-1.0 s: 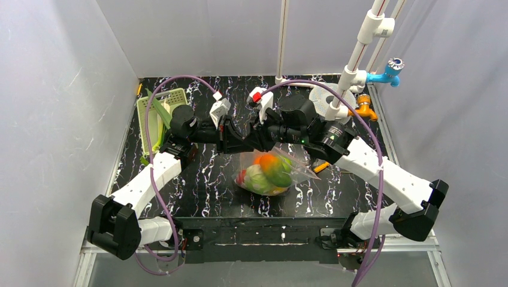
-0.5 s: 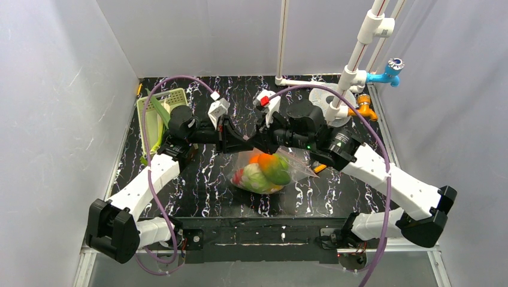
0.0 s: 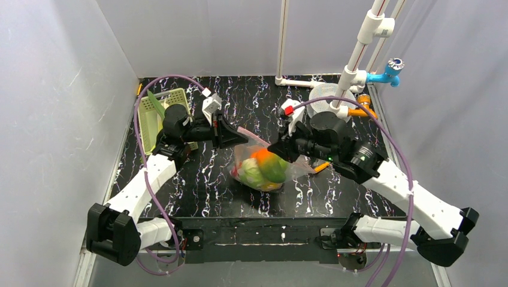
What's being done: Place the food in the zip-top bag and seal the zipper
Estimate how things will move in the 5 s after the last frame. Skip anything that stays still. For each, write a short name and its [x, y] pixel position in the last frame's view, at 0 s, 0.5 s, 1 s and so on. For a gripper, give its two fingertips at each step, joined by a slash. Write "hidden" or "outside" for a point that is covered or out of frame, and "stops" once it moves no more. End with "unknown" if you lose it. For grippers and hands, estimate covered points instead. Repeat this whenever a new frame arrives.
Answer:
clear zip-top bag of produce: [264, 163] [264, 162] [264, 161] [256, 159] [253, 161] [255, 166] [258, 170] stops
robot's left gripper: [248, 138]/[248, 139] [241, 131]/[241, 132] [241, 131]/[241, 131] [234, 130]/[234, 131] [222, 137]/[223, 139] [224, 130]/[231, 130] [205, 122]/[218, 127] [202, 131]/[216, 137] [180, 123]/[204, 134] [139, 123]/[170, 137] [139, 124]/[170, 136]
robot's right gripper: [269, 146]/[270, 145] [300, 157]/[302, 156] [301, 160]/[303, 158] [295, 162]/[296, 161] [282, 177]/[282, 175] [291, 165]/[292, 164] [298, 154]/[310, 151] [304, 146]/[328, 143] [342, 145]/[366, 142] [397, 149]/[418, 149] [399, 154]/[420, 154]

